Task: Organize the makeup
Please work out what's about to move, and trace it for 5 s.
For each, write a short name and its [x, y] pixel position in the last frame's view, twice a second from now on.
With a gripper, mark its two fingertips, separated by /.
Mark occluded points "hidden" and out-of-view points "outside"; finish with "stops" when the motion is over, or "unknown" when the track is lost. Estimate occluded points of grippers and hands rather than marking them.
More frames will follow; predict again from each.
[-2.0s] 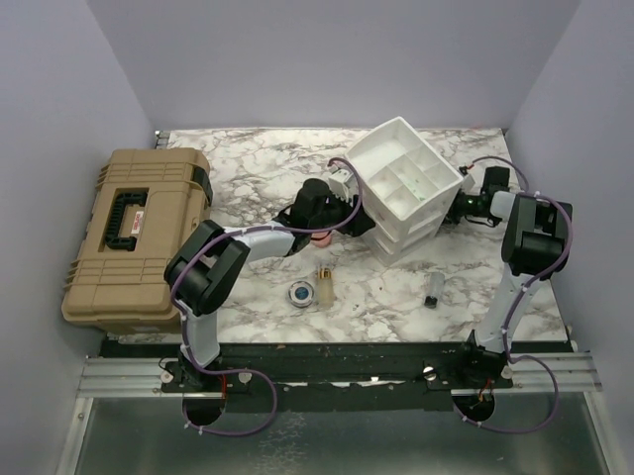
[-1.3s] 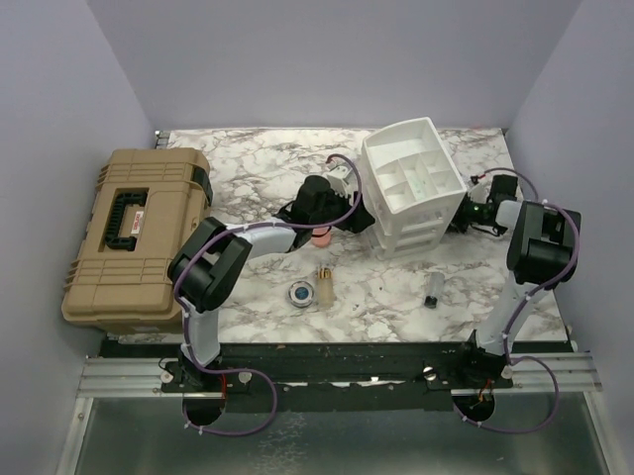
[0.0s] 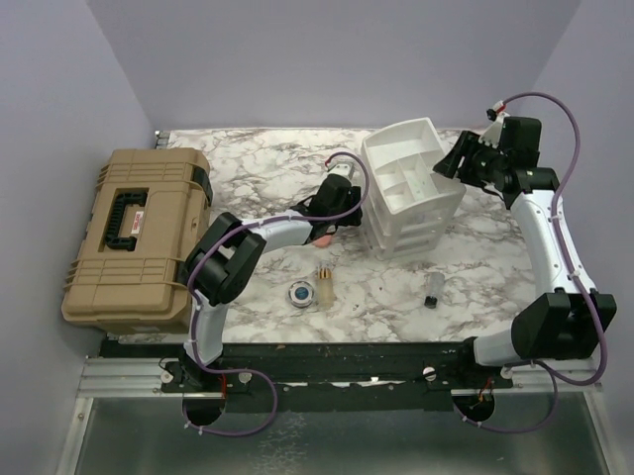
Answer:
robot's left gripper: [342, 211]/[359, 213] [341, 211]/[353, 213] [333, 212]/[345, 215] [325, 214]/[348, 219] [292, 207]/[323, 208] [242, 183]/[276, 173] [229, 173]/[263, 160] [227, 177]/[261, 163] [228, 177]/[262, 164] [233, 177]/[266, 165] [237, 177]/[270, 165]
robot's right gripper: [438, 169]/[454, 173] [453, 166]/[469, 171] [454, 166]/[470, 169] [444, 158]/[468, 159] [409, 160]/[432, 152] [318, 228]/[338, 210] [318, 268]/[341, 259] [316, 279]/[338, 273] [319, 282]/[335, 277] [324, 286]/[338, 281] [330, 284]/[342, 279]

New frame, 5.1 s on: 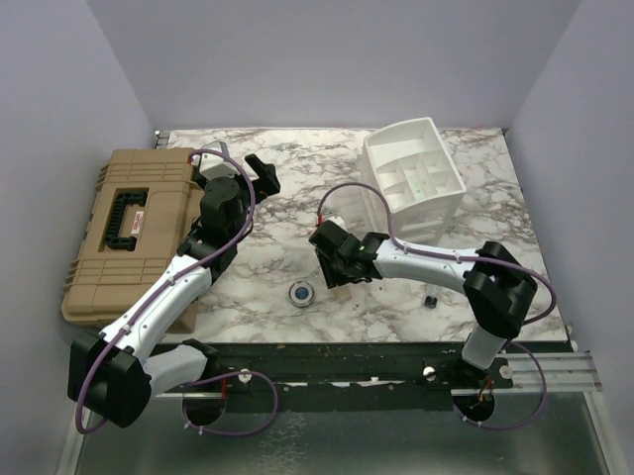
robot's left gripper: [238, 177]/[271, 165] [237, 176]/[270, 164] [233, 178]/[266, 166] [231, 178]/[264, 166] [234, 178]/[266, 167] [234, 178]/[267, 166] [234, 178]/[267, 166] [234, 178]/[267, 166] [235, 178]/[268, 166] [239, 176]/[270, 164] [219, 173]/[251, 157]
robot's right gripper: [330, 281]/[342, 276] [326, 238]/[339, 233] [344, 215]/[356, 211] [349, 218]/[361, 215] [351, 221]/[362, 217] [349, 222]/[361, 217] [350, 223]/[361, 218] [349, 222]/[362, 217] [345, 216]/[362, 210] [323, 234]/[343, 223] [291, 295]/[310, 277]

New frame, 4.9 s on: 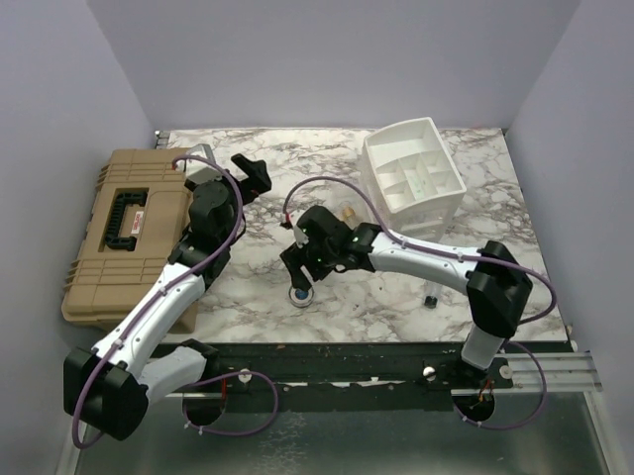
round silver and blue compact: [301, 293] [301, 293] hidden hidden hidden [336, 297] stops
robot's left gripper: [229, 175]/[261, 161] [210, 172]/[243, 155] [219, 174]/[252, 158] [224, 175]/[256, 160] [225, 175]/[257, 160] [229, 175]/[261, 161] [235, 176]/[267, 163] [246, 174]/[277, 162] [245, 171]/[275, 159] [241, 170]/[272, 158] [239, 170]/[271, 158]
robot's right gripper: [295, 284]/[313, 267] [295, 300]/[315, 282] [302, 291]/[319, 276] [303, 273]/[322, 260] [302, 285]/[320, 270] [327, 307]/[346, 291] [354, 305]/[379, 296] [409, 293]/[436, 302] [418, 287]/[437, 299] [418, 282]/[428, 288] [414, 280]/[425, 286]

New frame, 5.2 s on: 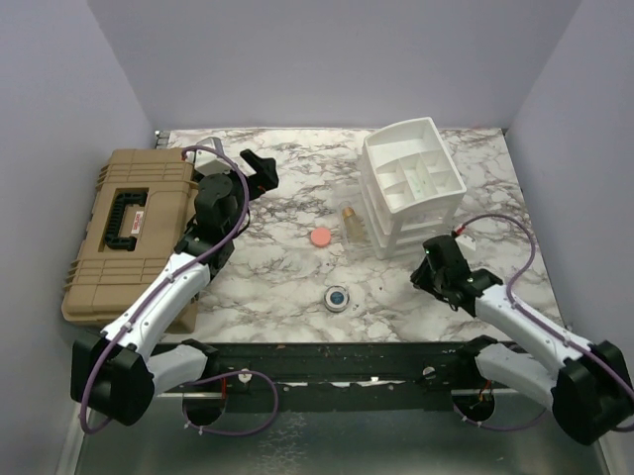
clear tube with black cap: hidden [404, 274] [357, 273] hidden hidden hidden hidden [371, 230] stops
robot's left gripper: [240, 171]/[271, 159] [250, 174]/[280, 163] [254, 171]/[282, 159] [250, 173]/[278, 160] [252, 175]/[280, 163] [263, 178]/[291, 170] [273, 182]/[300, 175] [279, 187]/[305, 181] [321, 199]/[346, 197] [323, 206]/[339, 205] [333, 205]/[337, 205]
robot's right gripper: [416, 276]/[427, 281] [401, 281]/[410, 284] [360, 285]/[370, 282] [346, 233]/[358, 227] [354, 226]/[365, 222] [363, 230]/[373, 226] [360, 235]/[375, 230] [352, 230]/[368, 225] [358, 183]/[384, 178] [375, 181]/[399, 174] [380, 178]/[404, 171]

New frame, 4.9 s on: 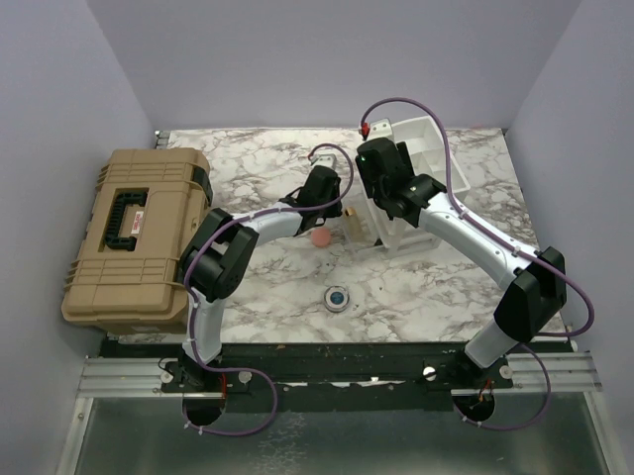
robot's left gripper: [332, 205]/[338, 205] [330, 208]/[335, 208] [328, 210]/[330, 210] [314, 213]/[331, 214] [298, 206]/[322, 202] [254, 202]/[280, 188] [245, 203]/[270, 188] [240, 201]/[264, 185] [235, 202]/[259, 186] [238, 202]/[262, 186] [241, 201]/[265, 186]
robot's right gripper: [381, 178]/[404, 171] [376, 179]/[400, 171] [375, 178]/[398, 171] [365, 184]/[389, 174] [350, 184]/[378, 168] [323, 288]/[347, 269] [328, 308]/[356, 293] [329, 302]/[348, 292] [326, 294]/[346, 283] [322, 262]/[344, 252] [338, 230]/[360, 225]

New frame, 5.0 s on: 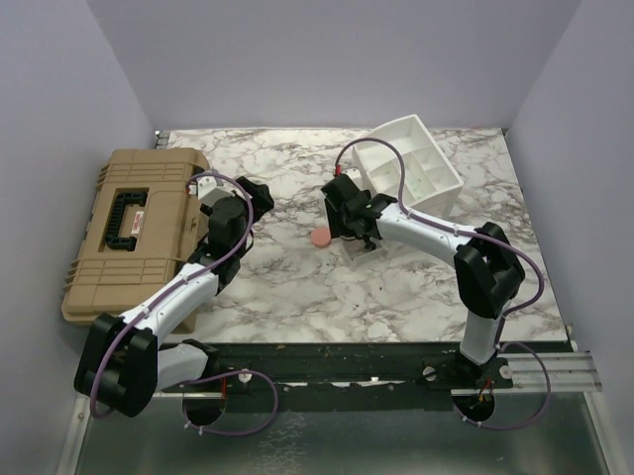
robot's right gripper: [339, 229]/[361, 225] [341, 226]/[366, 222] [338, 221]/[363, 214] [303, 227]/[327, 216] [333, 207]/[355, 200] [339, 215]/[361, 210] [323, 222]/[343, 217] [312, 227]/[332, 218] [304, 238]/[327, 226] [310, 242]/[330, 231] [318, 238]/[333, 230]

